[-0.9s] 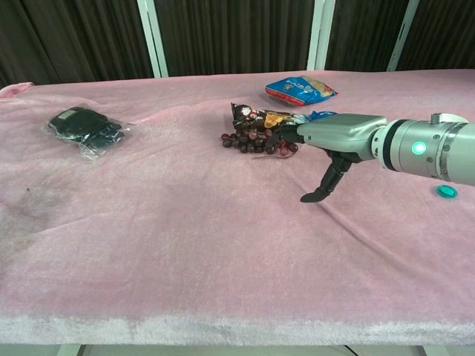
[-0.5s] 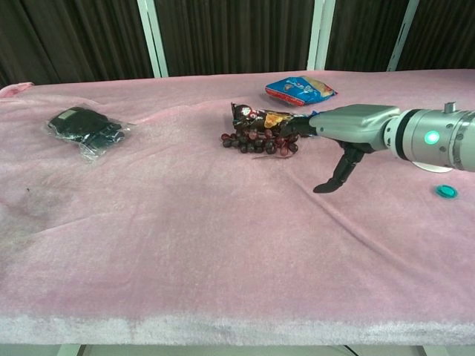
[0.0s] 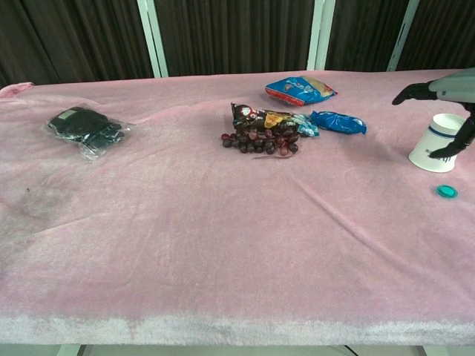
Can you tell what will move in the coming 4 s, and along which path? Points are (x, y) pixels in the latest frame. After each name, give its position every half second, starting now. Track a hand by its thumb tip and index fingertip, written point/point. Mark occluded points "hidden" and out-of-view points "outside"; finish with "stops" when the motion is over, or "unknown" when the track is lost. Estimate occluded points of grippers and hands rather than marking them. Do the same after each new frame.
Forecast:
white paper cup with blue stripe: (439, 144) (439, 144) (440, 143) (442, 140) (453, 144) (467, 175) (454, 173) (450, 171) (450, 171)
five-fingered robot hand: (430, 156)/(393, 103) (455, 151)/(425, 102) (448, 149)/(428, 96) (446, 145)/(432, 93) (458, 150)/(435, 96) (474, 181)/(442, 122) (469, 179)/(431, 121) (474, 171)/(430, 112) outside

